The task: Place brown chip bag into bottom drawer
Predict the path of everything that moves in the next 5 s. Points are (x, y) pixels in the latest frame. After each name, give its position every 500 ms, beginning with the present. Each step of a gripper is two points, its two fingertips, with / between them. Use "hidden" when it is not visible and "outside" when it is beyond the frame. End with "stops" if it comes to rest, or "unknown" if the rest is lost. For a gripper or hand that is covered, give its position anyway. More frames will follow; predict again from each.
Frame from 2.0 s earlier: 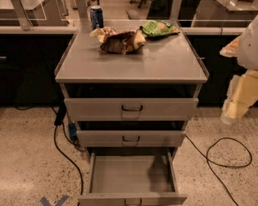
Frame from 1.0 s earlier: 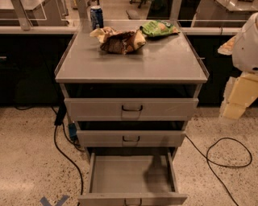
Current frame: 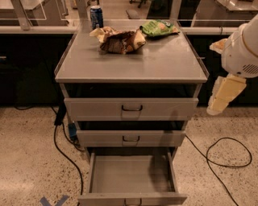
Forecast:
robot gripper: (210, 47)/(212, 111) (199, 31)/(201, 93) (184, 16)/(191, 75) (179, 16)/(185, 75) (171, 14)/(178, 72) (154, 15)/(165, 66) (141, 15)/(153, 62) (134, 13)/(147, 59) (132, 14)/(145, 60) (129, 17)/(142, 61) (128, 18)/(141, 62)

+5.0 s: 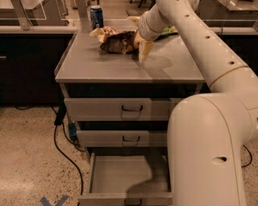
brown chip bag: (120, 41) (120, 41) (120, 41) (119, 40) (118, 39) (117, 38) (117, 38) (116, 38) (116, 39) (115, 32) (114, 17)
robot gripper: (128, 18)/(141, 62) (125, 19)/(139, 62) (123, 20)/(137, 61) (121, 15)/(138, 56) (125, 17)/(137, 49) (129, 23)/(135, 43) (130, 28)/(133, 37) (131, 29)/(133, 35) (131, 28)/(133, 35) (129, 14)/(131, 21) (130, 0)/(132, 2)

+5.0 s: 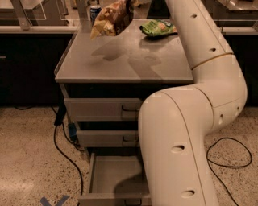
brown chip bag: (114, 17) (114, 8) (117, 1) (128, 1) (140, 0) (154, 3) (171, 11) (164, 23) (155, 33) (154, 33) (153, 36)
robot gripper: (130, 0)/(132, 2) outside outside outside outside outside outside outside (162, 16)/(166, 21) (161, 14)/(166, 20) (161, 17)/(166, 22)

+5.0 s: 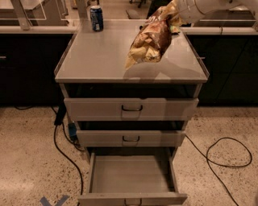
brown chip bag: (153, 36) (151, 41) (150, 45) (149, 51) (149, 55) (150, 75) (151, 92) (151, 106) (148, 119) (145, 131) (140, 148)
robot gripper: (161, 17)/(166, 22) (159, 20)/(165, 26) (160, 23)/(166, 29) (158, 27)/(165, 33) (158, 31)/(164, 37) (159, 50)/(165, 56) (160, 71)/(166, 76) (160, 86)/(165, 91) (157, 100)/(162, 105) (154, 113)/(159, 118) (149, 132)/(154, 136)

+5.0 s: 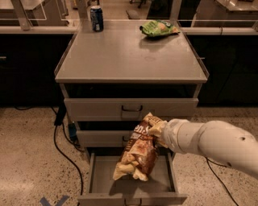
brown chip bag: (140, 148) (138, 157) (137, 161) (136, 165) (135, 169) (135, 173) (136, 175) (133, 176) (131, 174) stops
robot gripper: (149, 132)/(154, 136) (145, 141)/(150, 146) (143, 147)/(148, 152) (142, 153)/(146, 158) (140, 159)/(144, 163) (140, 162)/(144, 166) (141, 164)/(145, 168) (138, 165)/(142, 170) (136, 165)/(140, 169) (135, 164)/(139, 168) (135, 163)/(139, 167)

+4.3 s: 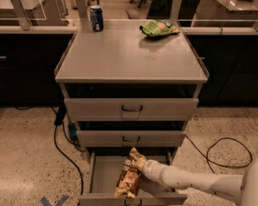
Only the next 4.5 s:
brown chip bag: (131, 173) (131, 173) (131, 173) (133, 172) (136, 174) (138, 175) (138, 175) (139, 176) (139, 180) (139, 181)
robot gripper: (135, 164)/(139, 168) (135, 163)/(139, 167) (136, 162)/(139, 166) (137, 161)/(140, 165) (139, 163)/(143, 167) (142, 164)/(144, 168) (142, 165)/(145, 168) (142, 164)/(145, 168) (139, 161)/(144, 173) (137, 157)/(145, 179)

